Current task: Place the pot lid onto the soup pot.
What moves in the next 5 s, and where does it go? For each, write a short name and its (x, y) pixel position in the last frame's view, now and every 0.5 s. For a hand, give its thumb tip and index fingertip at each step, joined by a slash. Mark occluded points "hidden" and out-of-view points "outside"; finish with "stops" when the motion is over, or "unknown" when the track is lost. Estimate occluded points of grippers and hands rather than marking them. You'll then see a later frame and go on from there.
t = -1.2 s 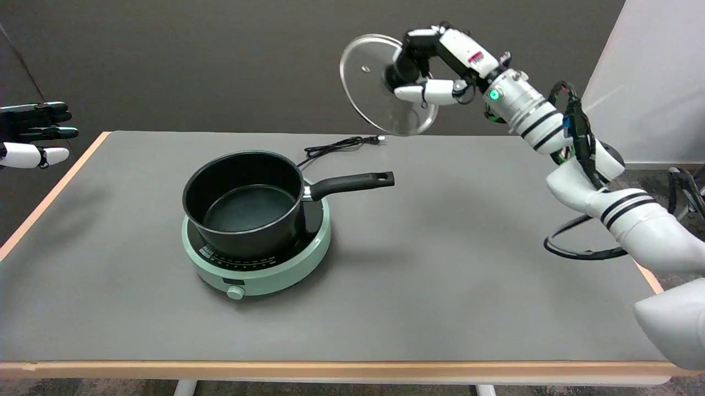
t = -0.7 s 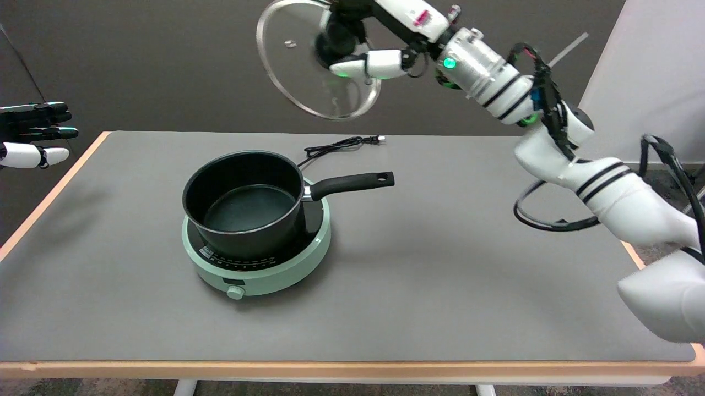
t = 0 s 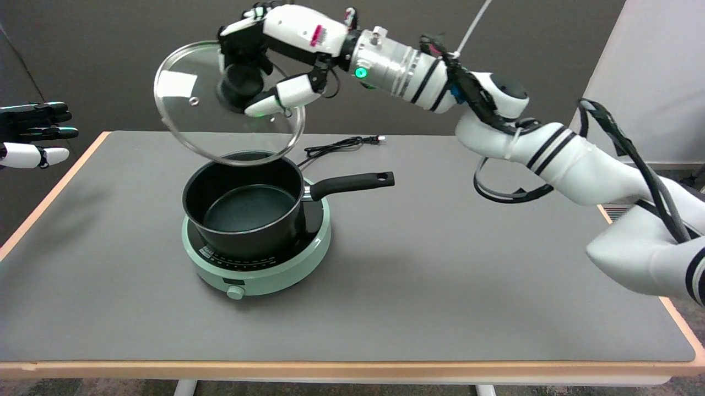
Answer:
glass pot lid with black knob: (229, 102) (210, 125) (211, 131) (212, 136) (217, 146) (220, 156) (223, 166) (228, 176) (235, 182) (240, 186) (243, 189)
right robot hand: (247, 112)/(238, 86) (228, 131)/(213, 106) (228, 136)/(210, 113) (231, 140)/(209, 117) (235, 144)/(209, 124) (236, 151)/(210, 134) (237, 161)/(212, 144) (240, 169)/(215, 154) (246, 177)/(221, 161) (251, 180)/(226, 163) (254, 181)/(229, 165)

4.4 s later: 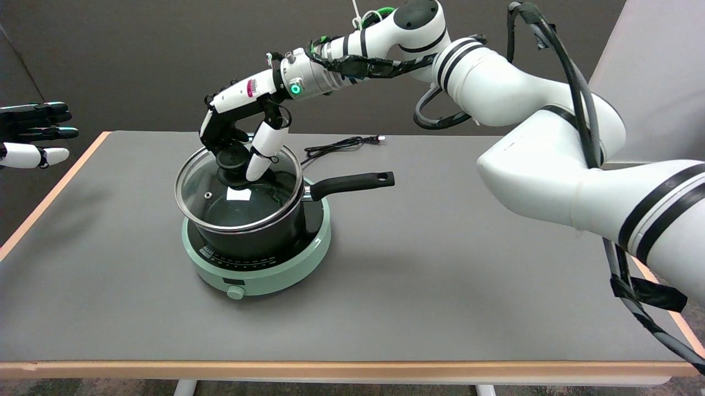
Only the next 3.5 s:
right robot hand: (250, 179)/(226, 163) (253, 181)/(229, 165) (256, 183)/(231, 166) (255, 177)/(225, 166) (252, 168)/(213, 167) (254, 168)/(212, 162) (268, 149)/(225, 131) (292, 109)/(251, 79)

